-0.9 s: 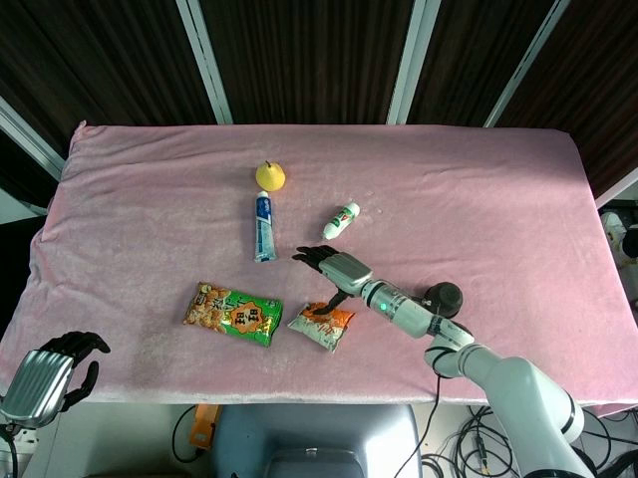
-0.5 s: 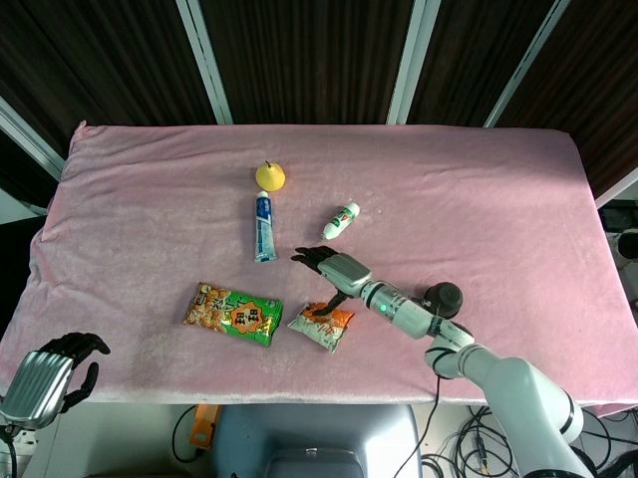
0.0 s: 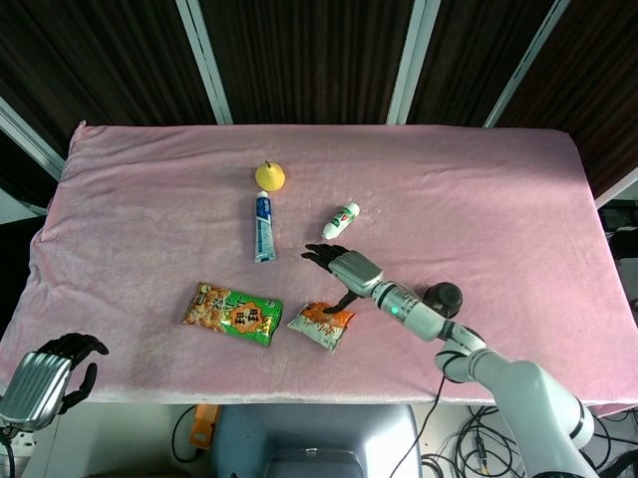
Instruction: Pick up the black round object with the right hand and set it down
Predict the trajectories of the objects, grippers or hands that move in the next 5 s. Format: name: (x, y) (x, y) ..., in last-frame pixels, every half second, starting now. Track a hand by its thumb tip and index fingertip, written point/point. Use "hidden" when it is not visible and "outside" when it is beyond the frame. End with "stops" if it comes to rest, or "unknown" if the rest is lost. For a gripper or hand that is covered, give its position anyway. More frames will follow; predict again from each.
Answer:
black dice cup cover: (443, 300) (443, 300) (443, 300) (443, 300) (443, 300) (443, 300) (443, 299) (442, 289) (458, 283) (467, 274) (469, 269)
black round base with dice: (441, 303) (441, 303) (441, 303) (441, 303) (441, 303) (441, 303) (442, 301) (443, 291) (458, 285) (465, 276) (463, 269)
right robot hand: (324, 311)/(301, 255) (372, 306)/(354, 244) (409, 325)/(391, 263) (429, 325)/(416, 265) (432, 325)/(419, 266) (437, 322)/(428, 273) (434, 319)/(432, 280) (430, 308)/(431, 270) (446, 302)/(448, 263) (452, 294)/(457, 252) (447, 290)/(455, 243)

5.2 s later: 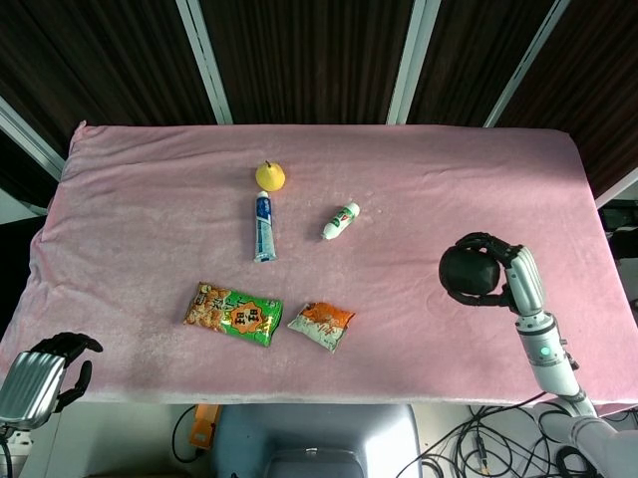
black dice cup cover: (471, 271) (449, 283) (442, 291) (441, 293) (441, 293) (441, 291) (442, 285) (461, 284) (489, 288) (484, 294) (484, 294)
black round base with dice: (465, 271) (447, 284) (440, 292) stops
right robot hand: (449, 292)/(456, 244) (438, 303)/(437, 261) (434, 312)/(429, 273) (441, 314)/(428, 255) (444, 310)/(434, 251) (443, 308)/(435, 259) (443, 302)/(444, 264) (461, 301)/(465, 263) (488, 304)/(496, 259) (489, 310)/(502, 246) (508, 329)/(533, 260)

